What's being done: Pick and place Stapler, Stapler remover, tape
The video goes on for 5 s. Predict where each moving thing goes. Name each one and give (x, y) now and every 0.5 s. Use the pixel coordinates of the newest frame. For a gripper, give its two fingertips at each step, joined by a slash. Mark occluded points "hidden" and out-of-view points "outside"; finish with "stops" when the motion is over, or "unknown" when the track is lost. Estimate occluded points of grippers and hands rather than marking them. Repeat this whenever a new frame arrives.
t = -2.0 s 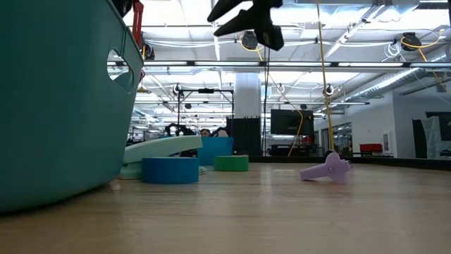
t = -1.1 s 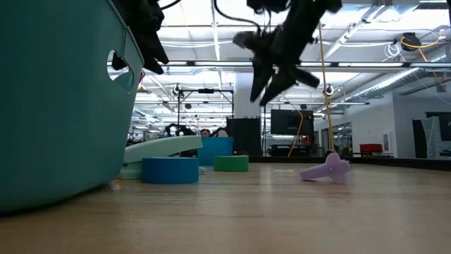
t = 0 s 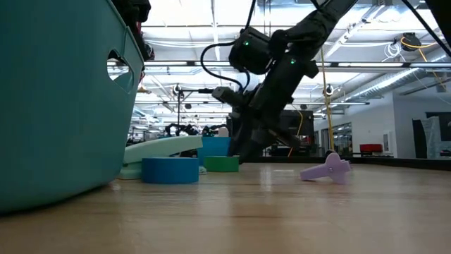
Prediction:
green tape roll: (221, 164) (225, 160) (242, 81) (265, 70) (287, 58) (307, 50) (308, 53) (308, 53) (310, 54) (303, 74) (282, 104)
shallow blue bin: (199, 151) (199, 151) (199, 151) (213, 151) (227, 151) (237, 151) (237, 151) (240, 151) (252, 151) (259, 151) (259, 151)
left gripper: (140, 79)/(144, 69) (123, 82)/(128, 77) (140, 95)/(144, 92) (168, 110)/(172, 108) (196, 126)/(199, 124) (218, 128)/(220, 126) (201, 126)/(203, 125) (201, 144)/(203, 143) (213, 143)/(215, 142) (230, 98)/(232, 97) (214, 39)/(216, 36)
right gripper: (228, 158)/(237, 164) (234, 155)/(240, 159) (250, 80)/(255, 87) (273, 68)/(278, 74) (295, 55)/(302, 62) (315, 46)/(322, 52) (316, 48)/(323, 54) (316, 48)/(323, 55) (318, 50)/(326, 56) (309, 70)/(316, 74) (286, 100)/(291, 102)

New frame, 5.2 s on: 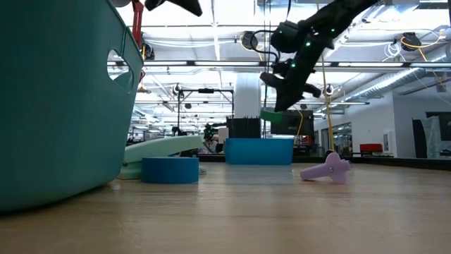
green tape roll: (271, 116) (266, 131) (277, 141) (278, 142) hidden hidden hidden hidden hidden hidden hidden
left gripper: (199, 16)/(202, 13) (187, 22)/(191, 20) (184, 26)/(188, 23) (185, 26)/(188, 23) (185, 23)/(189, 21) (188, 21)/(192, 18) (192, 18)/(195, 16) (180, 23)/(184, 20) (168, 28)/(172, 25) (154, 42)/(159, 39) (144, 59)/(149, 56)
right gripper: (275, 112)/(279, 114) (270, 128)/(274, 130) (280, 137)/(283, 139) (280, 138)/(284, 139) (278, 133)/(283, 133) (264, 107)/(268, 108) (250, 82)/(254, 83) (276, 74)/(280, 76) (302, 67)/(306, 69) (320, 82)/(326, 84) (343, 115)/(349, 117)

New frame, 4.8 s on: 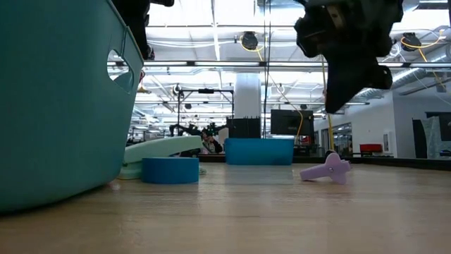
left gripper: (145, 61)/(150, 57) (142, 56)/(147, 54) (153, 51)/(159, 48) (159, 48)/(165, 45) (162, 46)/(167, 43) (164, 46)/(169, 42) (170, 32)/(176, 29) (174, 31)/(179, 27) (171, 33)/(177, 30) (169, 35)/(175, 31) (168, 36)/(174, 32)
right gripper: (326, 111)/(331, 114) (369, 120)/(376, 121) (427, 108)/(429, 111) outside outside outside outside (426, 165)/(450, 174) (423, 165)/(450, 175) (425, 170)/(450, 179) (435, 180)/(450, 184)

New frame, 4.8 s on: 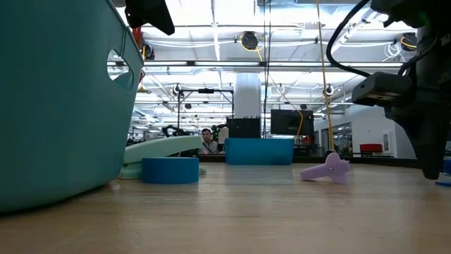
blue staple remover: (447, 172) (448, 172) (340, 111) (248, 59) (190, 25) (185, 20) (180, 15) (177, 13) (175, 12) hidden hidden
large teal basket: (61, 100) (61, 100) (61, 100) (61, 100) (60, 100) (57, 99) (54, 99) (64, 102) (90, 111) (133, 120) (199, 125)
left gripper: (168, 35)/(175, 32) (168, 36)/(174, 32) (159, 54)/(165, 51) (127, 40)/(134, 33) (107, 32)/(115, 23) outside outside outside outside outside outside
right gripper: (431, 179)/(450, 183) (440, 183)/(450, 186) (328, 121)/(342, 118) (239, 59)/(247, 68) (182, 19)/(188, 36) (175, 15)/(183, 32) (168, 10)/(178, 28) (164, 8)/(175, 26) (161, 6)/(172, 24) (159, 5)/(170, 23) outside

